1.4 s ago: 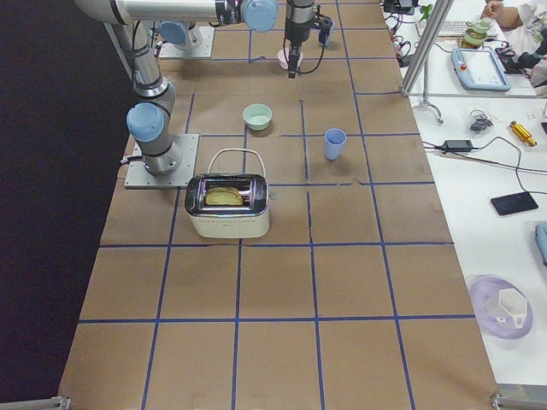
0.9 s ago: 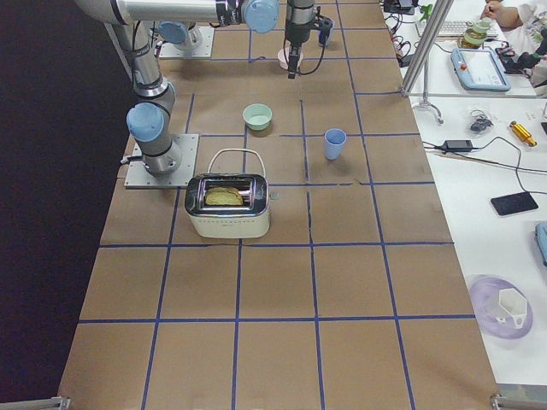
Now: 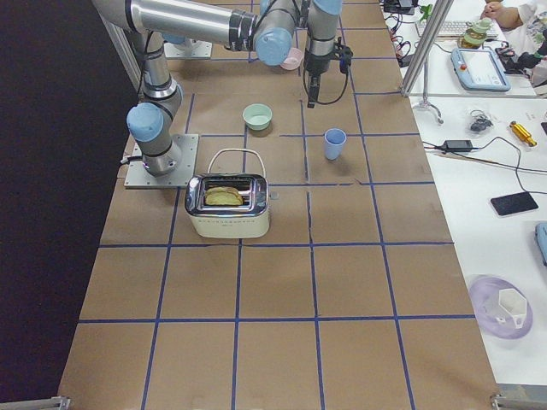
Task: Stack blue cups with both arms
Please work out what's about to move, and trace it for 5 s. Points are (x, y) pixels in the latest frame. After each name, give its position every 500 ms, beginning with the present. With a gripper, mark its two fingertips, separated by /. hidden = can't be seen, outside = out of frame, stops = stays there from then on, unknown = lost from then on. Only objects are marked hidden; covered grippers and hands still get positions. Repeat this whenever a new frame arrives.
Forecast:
blue cup: (334, 143) (334, 143) (334, 143) (334, 143) (335, 143) (336, 142) (334, 132) (325, 104) (323, 99) (321, 98) (320, 95)
blue cup: hidden hidden (325, 32) (325, 32) (326, 32) (327, 31) (328, 31) hidden hidden hidden (327, 83)
right gripper: (310, 108)/(310, 100) (326, 125)/(326, 118) (338, 142)/(337, 134) (334, 153)/(334, 144) (335, 154)/(335, 146) (338, 148)/(338, 143) (337, 135)/(337, 132) (328, 106)/(328, 103) (326, 102)/(326, 99) (324, 101)/(324, 98) (322, 99)/(322, 95)

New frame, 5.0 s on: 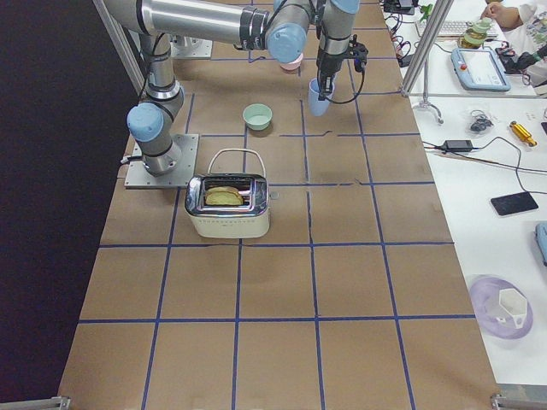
blue cup: (320, 97) (322, 78) (324, 60) (329, 53) (332, 61) (330, 67) (328, 72) stops
right gripper: (322, 100)/(322, 97) (323, 81)/(323, 77) (324, 61)/(324, 58) (329, 54)/(329, 50) (331, 61)/(331, 58) (332, 66)/(332, 62) (334, 69)/(333, 63) (329, 65)/(329, 60) (312, 69)/(312, 63) (296, 78)/(296, 71) (293, 81)/(293, 74)

